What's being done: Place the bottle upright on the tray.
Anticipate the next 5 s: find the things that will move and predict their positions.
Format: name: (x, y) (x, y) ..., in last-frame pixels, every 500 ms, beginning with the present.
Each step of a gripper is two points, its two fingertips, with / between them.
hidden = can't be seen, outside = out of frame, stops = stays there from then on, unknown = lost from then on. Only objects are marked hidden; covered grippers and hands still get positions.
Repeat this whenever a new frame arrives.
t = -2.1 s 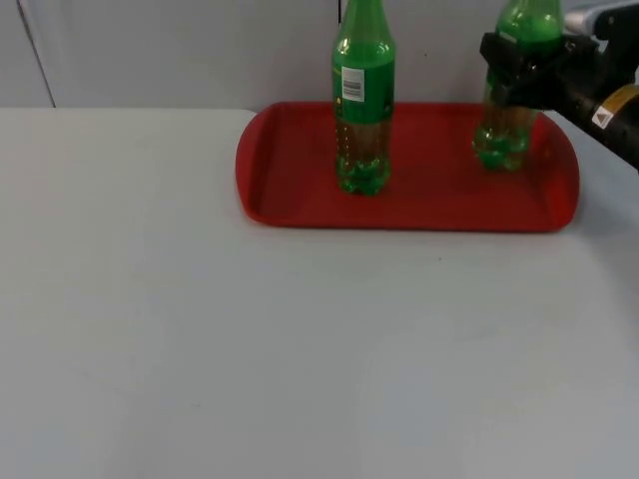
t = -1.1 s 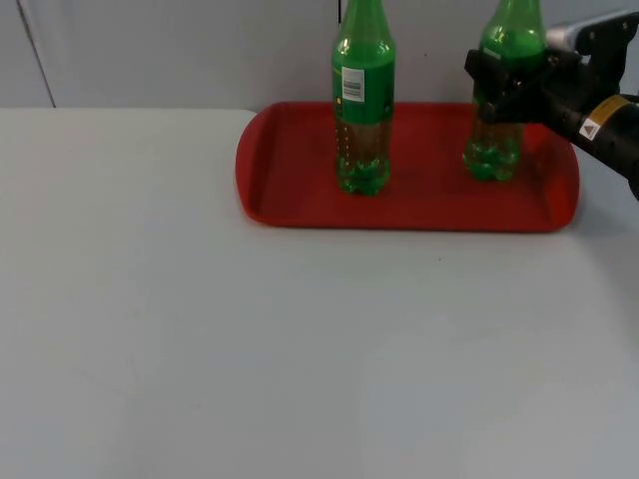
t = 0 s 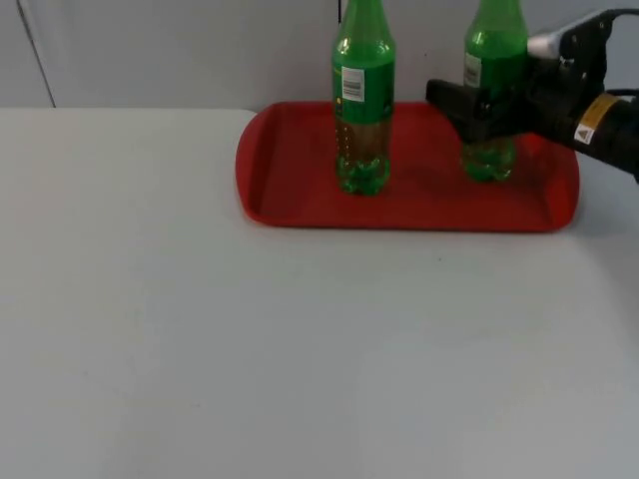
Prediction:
green plastic soda bottle: (494, 81) (505, 83) (502, 84) (510, 87) stops
black robot gripper: (430, 90)/(502, 48) (438, 90)/(495, 47) (440, 104)/(486, 55) (457, 117)/(492, 65) (477, 83)/(505, 35) outside outside outside outside outside outside

